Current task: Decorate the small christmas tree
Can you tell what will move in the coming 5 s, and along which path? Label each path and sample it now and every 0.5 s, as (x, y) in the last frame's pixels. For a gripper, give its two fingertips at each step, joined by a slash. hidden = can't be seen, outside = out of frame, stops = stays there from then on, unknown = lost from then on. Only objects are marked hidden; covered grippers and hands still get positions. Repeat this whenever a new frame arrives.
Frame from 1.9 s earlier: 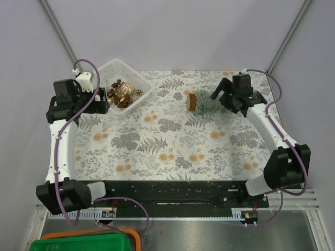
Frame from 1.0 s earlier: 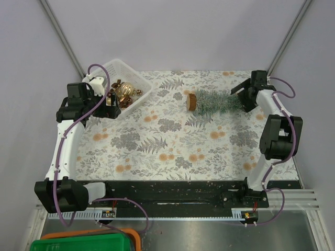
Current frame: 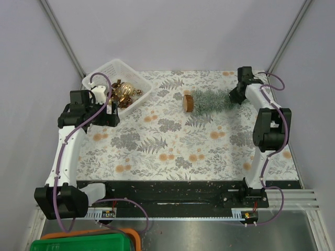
small frosted christmas tree: (211, 101) (206, 104) (202, 106) (200, 107) (198, 109) (188, 114) (190, 120) (198, 126) (201, 129) stops
white plastic basket: (118, 87) (118, 87) (118, 87) (118, 87) (118, 87) (118, 87) (118, 87) (118, 87) (116, 88) (112, 90) (107, 92)
brown and gold ribbon: (119, 96) (119, 96) (119, 96) (119, 96) (119, 96) (119, 96) hidden hidden hidden hidden (107, 94)
robot's left gripper: (101, 118)/(119, 120) (101, 119)/(119, 121) (105, 119)/(122, 122) (107, 119)/(124, 122) (108, 119)/(125, 122) (109, 119)/(125, 122) (112, 118)/(128, 122) (120, 112)/(137, 116) (126, 104)/(142, 109) (130, 105)/(138, 108) (133, 104)/(135, 105)
robot's right gripper: (232, 101)/(232, 101) (222, 90)/(222, 90) (219, 99)/(219, 99) (206, 98)/(206, 98) (204, 110)/(204, 110) (193, 120)/(193, 120) (199, 133)/(199, 133) (203, 136)/(214, 139) (197, 141)/(208, 141) (197, 138)/(208, 137) (214, 122)/(225, 120)

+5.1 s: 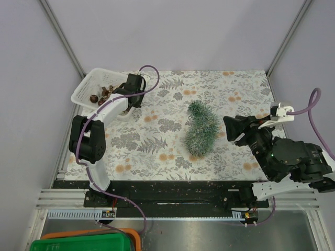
white plastic basket: (106, 93) (122, 96) (139, 99) (147, 100) (151, 101) stops
thin wire light string: hidden hidden hidden hidden (145, 100) (145, 100) (145, 100) (145, 97) (145, 88) (150, 83) (150, 80)
brown and gold ribbon: (107, 94) (124, 101) (141, 108) (149, 112) (149, 110) (149, 110) (149, 110) (151, 109) (158, 108) (155, 108) (153, 106)
robot's left gripper: (136, 104)/(137, 104) (157, 112)/(158, 112) (167, 118)/(168, 119) (167, 109)/(180, 116) (137, 90)/(153, 97) (132, 100)/(145, 106) (138, 104)/(141, 106) (142, 99)/(142, 99) (145, 69)/(145, 69) (145, 67)/(145, 67) (144, 58)/(144, 58)
robot's right gripper: (223, 116)/(234, 115) (234, 110)/(247, 111) (221, 73)/(238, 75) (238, 63)/(249, 71) (200, 86)/(210, 91) (192, 92)/(201, 97) (187, 93)/(195, 97) (181, 103)/(187, 105) (186, 102)/(190, 103) (190, 95)/(201, 97) (184, 78)/(195, 76)

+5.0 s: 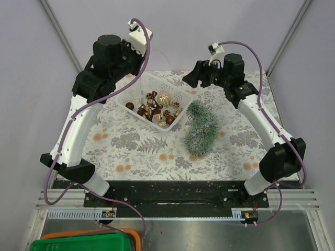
thin wire light string: (150, 79) (153, 76) (153, 75) (154, 74) (150, 72) (146, 70) (141, 69) (145, 71) (150, 72) (153, 72) (155, 66)
brown and gold ribbon: (152, 106) (155, 100) (156, 98) (157, 96) (162, 98) (167, 100) (170, 106) stops
robot's left gripper: (145, 58)/(145, 58) (148, 52)/(148, 52) (150, 49)/(150, 49) (153, 49)/(153, 49) (152, 48)/(152, 48) (133, 32)/(133, 32) (124, 34)/(124, 34) (133, 41)/(133, 41) (148, 46)/(148, 46) (139, 42)/(160, 56) (142, 67)/(161, 80)
robot's right gripper: (183, 79)/(194, 76) (176, 89)/(184, 85) (161, 100)/(169, 95) (156, 100)/(162, 97) (159, 97)/(159, 97) (173, 94)/(173, 94) (176, 92)/(185, 91) (173, 60)/(183, 54) (160, 64)/(166, 59) (163, 47)/(163, 47) (166, 26)/(166, 26)

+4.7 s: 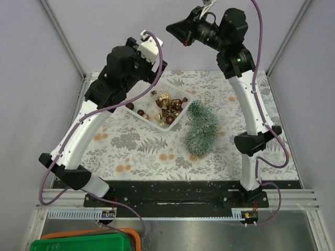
thin wire light string: (156, 67) (155, 65) (157, 64) (157, 63) (157, 68) (157, 79) (174, 98) (186, 104) (198, 111) (202, 126) (202, 132)
robot's left gripper: (140, 54)/(160, 68) (148, 76)/(165, 88) (158, 78)/(161, 80) (151, 71)/(151, 71) (149, 76)/(149, 76) (152, 99)/(153, 99) (157, 120)/(166, 129) (155, 105)/(166, 115) (152, 104)/(163, 116) (143, 106)/(156, 122) (140, 91)/(153, 111)
robot's right gripper: (166, 28)/(166, 28) (165, 26)/(165, 26) (163, 34)/(163, 34) (169, 27)/(169, 27) (178, 35)/(178, 35) (187, 47)/(187, 47) (194, 58)/(194, 58) (214, 63)/(214, 63) (252, 74)/(252, 74) (255, 101)/(255, 101) (249, 113)/(249, 113)

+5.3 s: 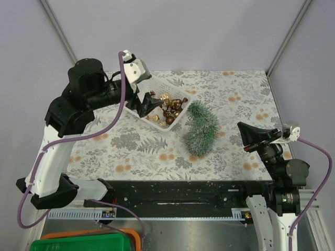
thin wire light string: (203, 134) (203, 134) (204, 134) (204, 134) (205, 130) (208, 121) (203, 117) (190, 114) (177, 115) (181, 121) (183, 121)
robot's left gripper: (152, 77)/(164, 101) (210, 75)/(212, 104) (230, 94)/(226, 119) (238, 106)/(234, 122) (244, 93)/(244, 94) (241, 88)/(241, 88) (218, 91)/(218, 91) (166, 66)/(166, 66) (143, 76)/(143, 76) (151, 109)/(152, 109) (160, 138)/(160, 138)
robot's right gripper: (239, 122)/(239, 122) (238, 121)/(238, 121) (239, 122)/(239, 122) (240, 123)/(240, 123) (239, 124)/(239, 124) (237, 125)/(237, 125) (232, 128)/(232, 128) (223, 130)/(223, 129) (216, 134)/(218, 126) (219, 117)/(228, 108) (216, 115)/(226, 106)

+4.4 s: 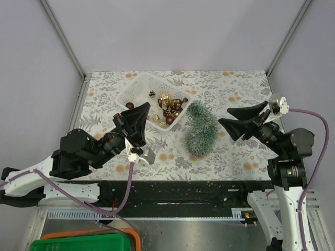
thin wire light string: (181, 121) (182, 121) (184, 121) (188, 119) (192, 116) (193, 116) (196, 116) (197, 116) (198, 117) (197, 121) (197, 123)
robot's left gripper: (151, 105)/(151, 105) (160, 136)/(160, 136) (132, 107)/(132, 107) (149, 96)/(149, 96) (165, 70)/(165, 70) (186, 63)/(188, 65) (199, 67)/(205, 74) (204, 64)/(209, 71) (205, 62)/(209, 67) (155, 51)/(172, 65) (169, 87)/(177, 102)
robot's right gripper: (219, 118)/(228, 108) (216, 116)/(226, 107) (213, 107)/(222, 99) (206, 108)/(213, 99) (205, 116)/(210, 105) (196, 121)/(200, 111) (205, 118)/(214, 107) (227, 94)/(242, 94) (225, 92)/(230, 98) (222, 92)/(226, 97) (220, 93)/(224, 98)

